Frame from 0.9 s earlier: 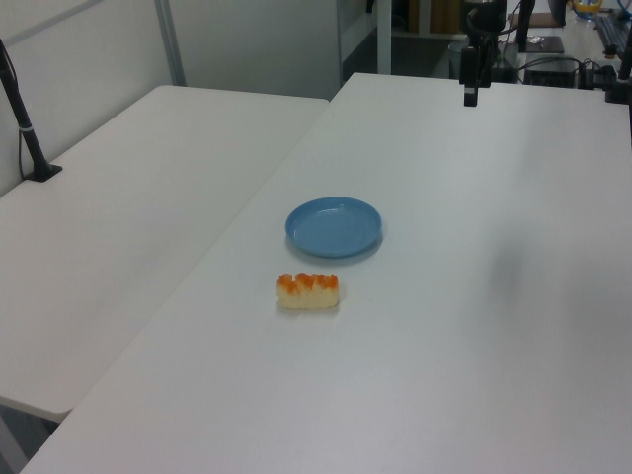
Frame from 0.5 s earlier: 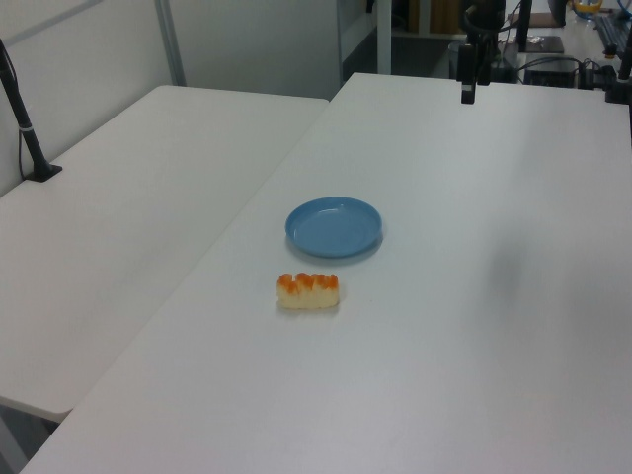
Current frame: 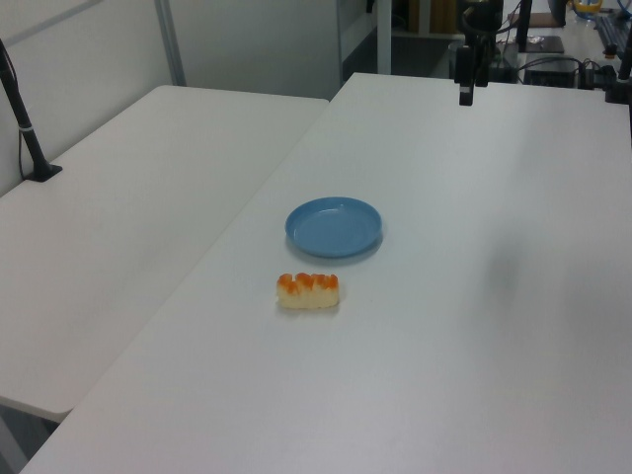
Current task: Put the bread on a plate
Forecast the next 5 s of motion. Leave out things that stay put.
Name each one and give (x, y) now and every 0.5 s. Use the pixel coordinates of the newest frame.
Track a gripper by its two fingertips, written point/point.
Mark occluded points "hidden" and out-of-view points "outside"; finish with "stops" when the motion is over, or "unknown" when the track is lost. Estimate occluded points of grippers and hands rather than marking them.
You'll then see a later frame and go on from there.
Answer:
toasted bread loaf: (308, 291) (308, 291) (308, 291) (308, 291) (308, 291) (308, 291) (306, 288) (312, 252) (329, 201) (331, 212) (331, 223)
gripper: (481, 87)/(466, 105) (460, 102)/(447, 121) (428, 120)/(413, 139) (375, 156)/(358, 176) (348, 225)/(335, 252) (327, 262)/(315, 293) (315, 275)/(304, 303) (305, 257)/(299, 269) (343, 189)/(336, 199) (337, 204)/(329, 217) (339, 198)/(320, 220)

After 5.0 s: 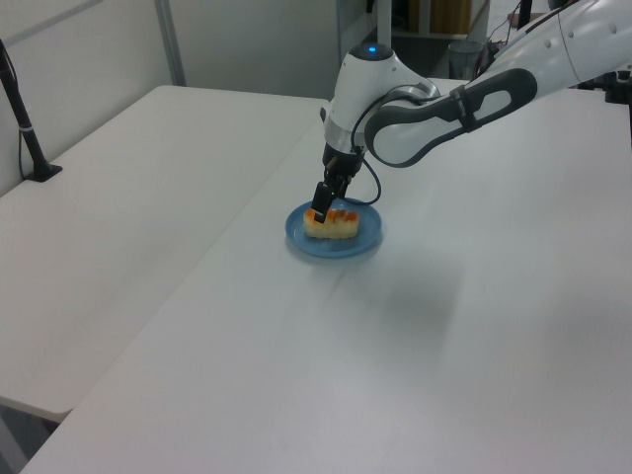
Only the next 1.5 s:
gripper: (339, 198)/(320, 220) (382, 148)/(361, 168) (454, 77)/(436, 93) (467, 67)/(453, 83)

